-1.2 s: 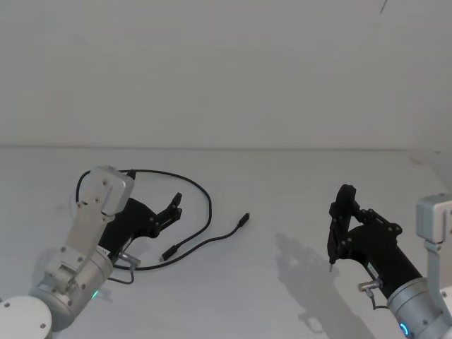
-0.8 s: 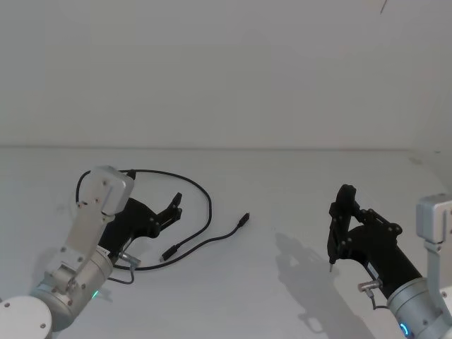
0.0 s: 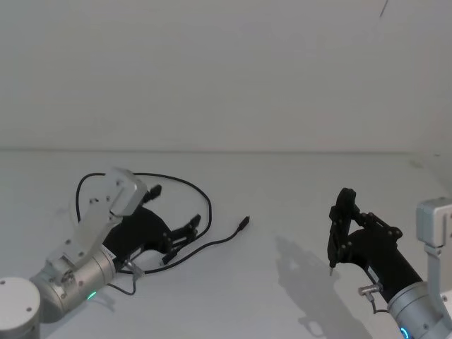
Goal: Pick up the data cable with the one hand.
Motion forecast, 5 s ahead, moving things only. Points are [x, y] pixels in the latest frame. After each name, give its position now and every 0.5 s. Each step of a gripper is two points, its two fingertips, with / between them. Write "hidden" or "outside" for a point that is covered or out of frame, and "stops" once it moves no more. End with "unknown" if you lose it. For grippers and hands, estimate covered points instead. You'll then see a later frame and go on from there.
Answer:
black data cable: [154, 223] [154, 223] [154, 223] [154, 223] [155, 224] [159, 225] [165, 224] [169, 228] [173, 232] [176, 236] [176, 235]
black screwdriver: [339, 227] [339, 227] [339, 227] [339, 227] [339, 227] [339, 227] [338, 224] [331, 211] [324, 198] [317, 188] [312, 190]
left gripper: [158, 188]/[198, 218] [178, 218]/[209, 251] [195, 239]/[218, 272] [206, 242]/[224, 272] [213, 243]/[224, 262] [220, 246]/[223, 254] [226, 242]/[226, 248] [227, 248]/[228, 254] [229, 254]/[229, 260] [230, 258]/[230, 265] [230, 258]/[230, 264]
right gripper: [335, 211]/[347, 204] [335, 211]/[347, 204] [335, 211]/[347, 204] [335, 211]/[347, 204] [335, 211]/[347, 204] [335, 211]/[347, 204] [334, 208]/[346, 202] [328, 195]/[341, 189] [323, 182]/[336, 176] [317, 171]/[331, 166] [311, 173]/[324, 168]

